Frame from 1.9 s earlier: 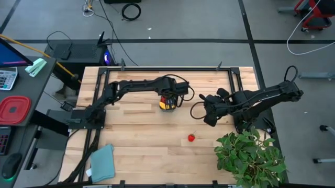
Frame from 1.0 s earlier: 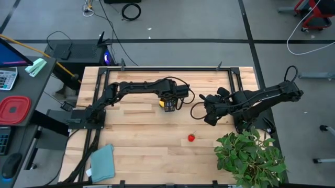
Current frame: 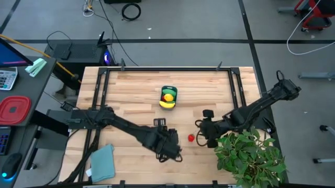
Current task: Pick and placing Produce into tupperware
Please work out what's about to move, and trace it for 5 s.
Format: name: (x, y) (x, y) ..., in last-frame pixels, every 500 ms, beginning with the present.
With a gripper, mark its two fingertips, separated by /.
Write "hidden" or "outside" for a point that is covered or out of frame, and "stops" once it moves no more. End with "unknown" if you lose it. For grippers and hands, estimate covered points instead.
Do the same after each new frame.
red strawberry: (192, 137) (192, 137) (192, 137) (192, 137) (191, 138) (190, 138) (190, 138) (188, 133) (182, 120) (177, 107) (173, 100)
robot's left gripper: (165, 131)/(166, 139) (166, 124)/(169, 130) (161, 125)/(165, 130) (175, 125)/(178, 130) (171, 126)/(173, 130) (168, 123)/(170, 127) (168, 122)/(170, 126) (167, 122)/(169, 125) (159, 106)/(161, 110) (142, 76)/(145, 79) (129, 62)/(133, 65)
robot's right gripper: (199, 134)/(198, 128) (195, 136)/(196, 131) (194, 139)/(197, 133) (194, 142)/(198, 136) (192, 142)/(196, 136) (187, 140)/(191, 134) (187, 141)/(191, 135) (187, 140)/(189, 136) (180, 121)/(182, 117) (181, 87)/(182, 84) (175, 91)/(175, 90)

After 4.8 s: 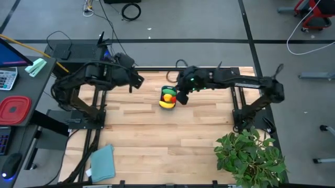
robot's left gripper: (131, 64)/(135, 67) (128, 62)/(132, 65) (131, 69)/(134, 72) (121, 77)/(124, 81) (102, 84)/(105, 86) (125, 96)/(127, 99) (129, 101)/(130, 104) (130, 103)/(131, 105) (130, 102)/(131, 106) (130, 102)/(131, 106) (128, 100)/(129, 103)
robot's right gripper: (175, 88)/(175, 87) (172, 92)/(172, 92) (183, 83)/(183, 83) (213, 85)/(213, 85) (211, 98)/(211, 98) (206, 107)/(206, 107) (206, 108)/(206, 108) (206, 108)/(206, 108) (206, 108)/(206, 108) (206, 108)/(206, 108) (210, 105)/(210, 105)

